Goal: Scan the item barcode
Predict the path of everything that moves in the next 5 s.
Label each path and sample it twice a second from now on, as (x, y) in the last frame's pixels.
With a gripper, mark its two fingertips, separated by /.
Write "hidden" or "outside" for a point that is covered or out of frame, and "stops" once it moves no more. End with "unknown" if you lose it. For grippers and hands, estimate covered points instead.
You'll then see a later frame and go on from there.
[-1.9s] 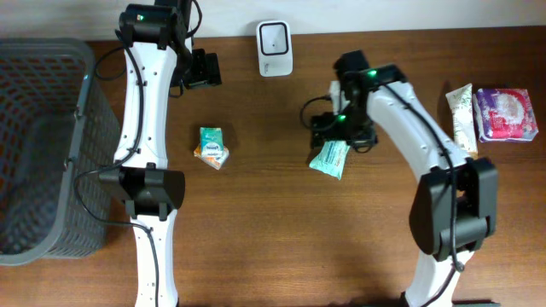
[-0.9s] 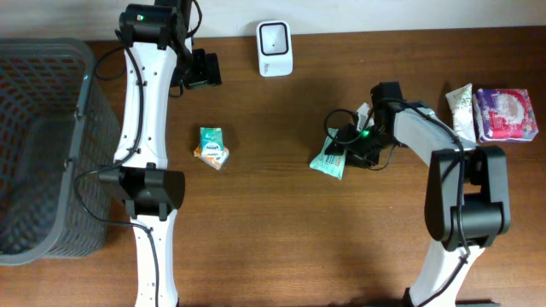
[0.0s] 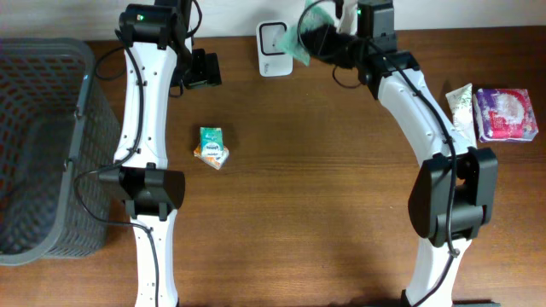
mint green wipes pouch: (305, 32) (278, 43) (268, 38) (358, 70) (449, 103) (481, 134) (499, 164) (507, 177) hidden hidden hidden
robot's left gripper: (173, 91)/(215, 83) (173, 91)/(215, 83) (173, 91)/(215, 83) (173, 91)/(215, 83) (173, 91)/(215, 83) (173, 91)/(215, 83) (173, 91)/(215, 83) (173, 91)/(215, 83) (173, 91)/(215, 83) (174, 91)/(216, 83) (224, 96)/(264, 90)
robot's right gripper: (302, 40)/(303, 40) (279, 52)/(279, 52) (269, 44)/(269, 45) (296, 50)/(296, 50) (447, 93)/(447, 93) (511, 159)/(514, 162) (467, 106)/(497, 139) (339, 103)/(376, 111) (379, 106)/(419, 116) stops

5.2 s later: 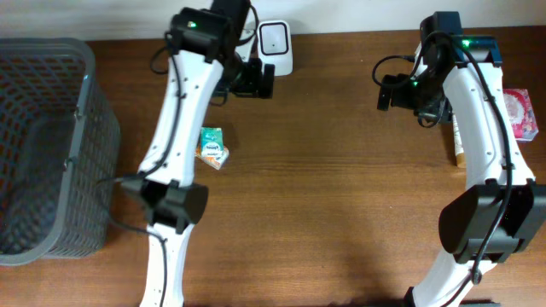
teal tissue pack: (212, 142) (212, 142) (212, 142) (213, 142) (219, 139) (226, 137) (231, 136) (231, 136) (260, 144) (299, 154) (301, 154)
robot's left gripper: (229, 93)/(272, 93) (189, 130)/(235, 131) (204, 128)/(236, 129) (189, 135)/(223, 136) (209, 150)/(228, 149) (231, 133)/(255, 131) (260, 136)/(286, 139) (220, 137)/(256, 129) (241, 140)/(262, 138) (294, 151)/(322, 154) (269, 127)/(308, 127)

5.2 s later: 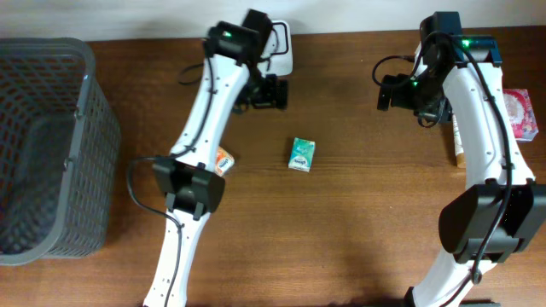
teal tissue pack: (301, 154) (301, 154) (301, 154) (301, 154) (301, 154) (301, 154) (299, 151) (291, 137) (284, 122) (273, 115) (279, 92)
robot's left gripper: (242, 110)/(282, 107) (181, 98)/(221, 93) (170, 95)/(210, 93) stops
robot's right gripper: (380, 107)/(421, 116) (380, 107)/(421, 116) (368, 101)/(406, 113) (326, 115)/(362, 123) (308, 151)/(327, 157) (294, 151)/(313, 158) (303, 155)/(304, 155) (296, 149)/(296, 149) (285, 118)/(285, 118) (273, 115)/(273, 115) (271, 114)/(271, 114)

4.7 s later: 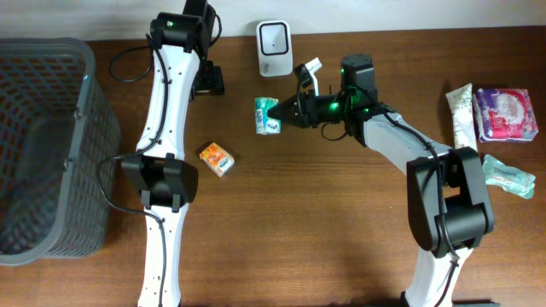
teal tissue pack: (267, 115) (287, 76) (307, 38) hidden hidden hidden (514, 154) stops
robot's left gripper: (170, 95)/(210, 93) (170, 95)/(210, 93) (170, 95)/(210, 93) (170, 95)/(210, 93) (170, 95)/(210, 93) (170, 95)/(210, 93) (170, 95)/(210, 93) (170, 95)/(210, 93) (170, 95)/(210, 93) (217, 102)/(249, 93) (220, 98)/(258, 90)
robot's right gripper: (271, 115)/(271, 115) (271, 113)/(271, 113) (299, 67)/(299, 67) (295, 3)/(295, 3) (284, 33)/(284, 32) (357, 22)/(357, 22) (512, 116)/(530, 125) (426, 100)/(457, 123) (416, 98)/(447, 120) stops

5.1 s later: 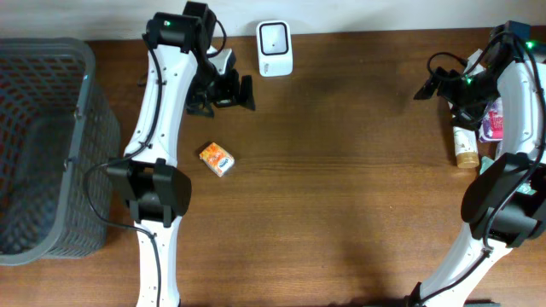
orange tissue pack: (217, 159) (217, 159) (227, 158) (238, 158) (241, 154) (235, 145) (229, 135) hidden hidden (229, 139) (222, 125)
robot's left gripper: (217, 112)/(255, 105) (214, 149)/(252, 148) (217, 156)/(253, 150) (246, 118)/(286, 118) (198, 143)/(237, 136) (238, 162)/(238, 162) (210, 118)/(210, 118) (260, 164)/(278, 171) (200, 108)/(236, 107) (213, 145)/(235, 143) (227, 149)/(227, 149)

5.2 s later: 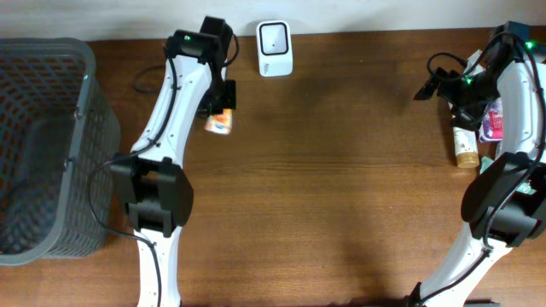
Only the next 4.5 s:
orange tissue pack: (219, 119) (234, 140) (242, 153) (242, 153) (237, 137) (224, 132) (235, 151) (264, 173) stops
robot's left gripper: (217, 114)/(217, 114) (216, 136)/(216, 136) (247, 149)/(270, 153) (220, 153)/(244, 150) (238, 154)/(238, 154) (224, 112)/(224, 112) (242, 157)/(242, 157) (283, 180)/(304, 195) (201, 116)/(242, 114) (175, 114)/(215, 107)
robot's right gripper: (416, 98)/(446, 121) (416, 98)/(446, 120) (416, 98)/(446, 121) (416, 98)/(446, 120) (416, 98)/(446, 121) (416, 98)/(446, 120) (416, 98)/(446, 121) (416, 98)/(446, 121) (416, 98)/(446, 121) (358, 119)/(381, 135)

